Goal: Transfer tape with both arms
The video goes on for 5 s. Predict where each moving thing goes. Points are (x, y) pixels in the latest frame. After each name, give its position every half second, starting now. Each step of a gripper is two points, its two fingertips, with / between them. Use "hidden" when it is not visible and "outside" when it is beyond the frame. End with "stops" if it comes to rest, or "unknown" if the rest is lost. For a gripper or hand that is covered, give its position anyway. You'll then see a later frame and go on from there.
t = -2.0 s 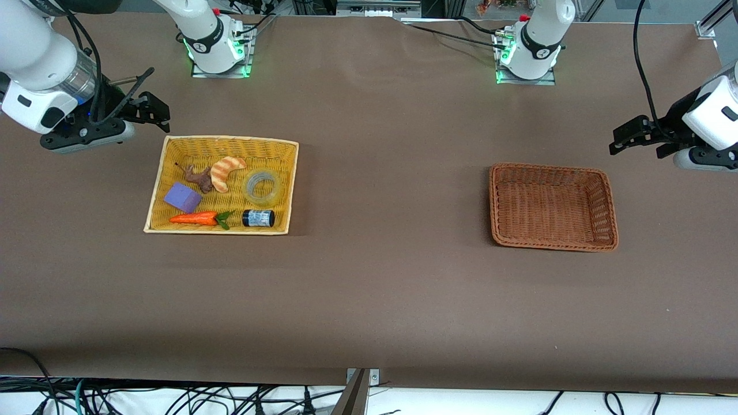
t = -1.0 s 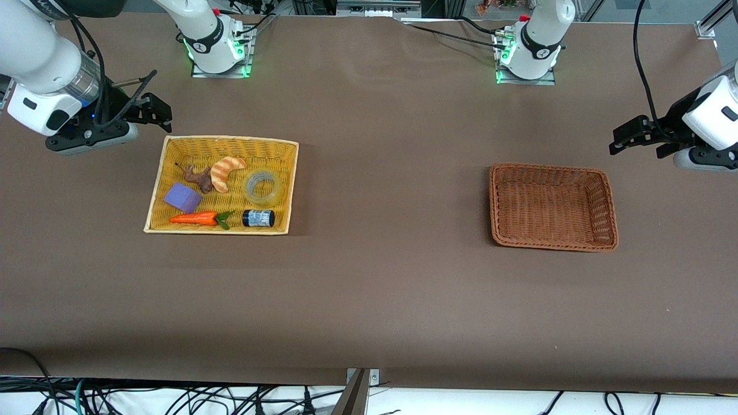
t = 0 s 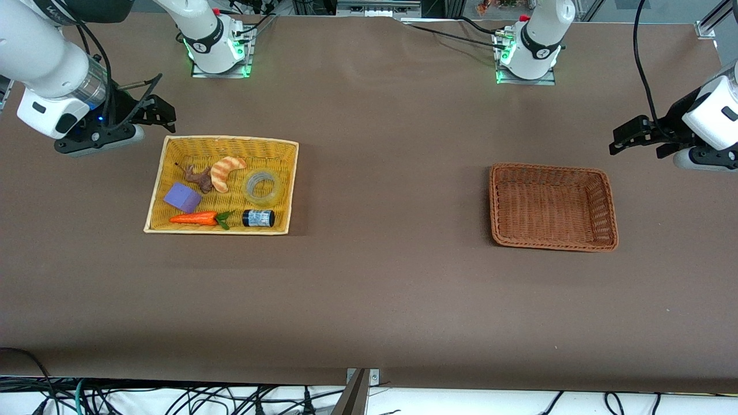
yellowish tape roll: (263, 186) (263, 186) (263, 186) (263, 186) (264, 185) (266, 185) (286, 179) (351, 171) (400, 174) (410, 181) (409, 181)
robot's left gripper: (612, 150)/(656, 153) (612, 150)/(656, 153) (612, 150)/(656, 153) (612, 150)/(656, 153) (612, 150)/(656, 154) (612, 150)/(656, 154) (611, 150)/(655, 154) (611, 151)/(654, 154) (595, 167)/(635, 170) (560, 208)/(594, 210) (485, 218)/(519, 219)
robot's right gripper: (130, 140)/(172, 130) (129, 140)/(171, 130) (152, 153)/(192, 142) (216, 175)/(249, 168) (235, 186)/(263, 179) (248, 186)/(255, 185) (246, 189)/(253, 187) (333, 165)/(341, 165) (395, 172)/(402, 173) (389, 178)/(405, 179) (335, 187)/(370, 189)

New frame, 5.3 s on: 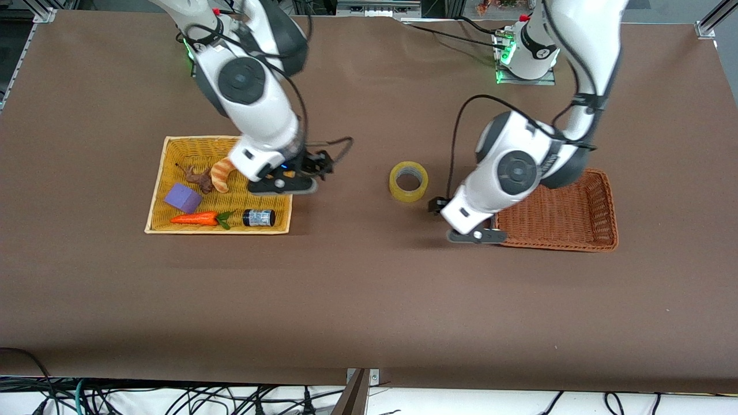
yellowish tape roll: (408, 181) (408, 181) (408, 181) (408, 181) (409, 178) (447, 187) (488, 198) (515, 208) (539, 216) stops
robot's left gripper: (436, 210)/(469, 212) (409, 195)/(440, 198) (411, 180)/(440, 184) (411, 174)/(438, 178) (421, 178)/(428, 179) (441, 189)/(448, 190) (527, 207)/(535, 209) (568, 215)/(576, 218) (553, 221)/(559, 224) (547, 221)/(558, 225) (556, 210)/(587, 222)
robot's right gripper: (282, 177)/(320, 175) (176, 138)/(217, 129) (125, 146)/(165, 134) (121, 150)/(162, 138) (115, 150)/(157, 139) stops

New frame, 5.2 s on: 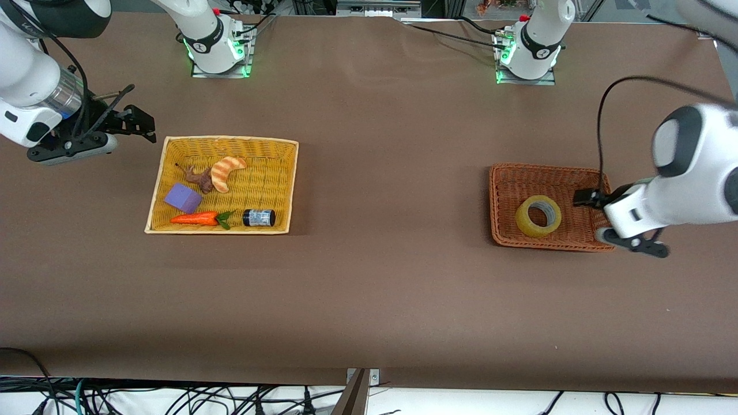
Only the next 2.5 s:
robot's left gripper: (577, 201)/(613, 212) (597, 171)/(643, 171) (608, 134)/(655, 133) (587, 145)/(630, 145) (594, 148)/(639, 147) (605, 149)/(650, 148)

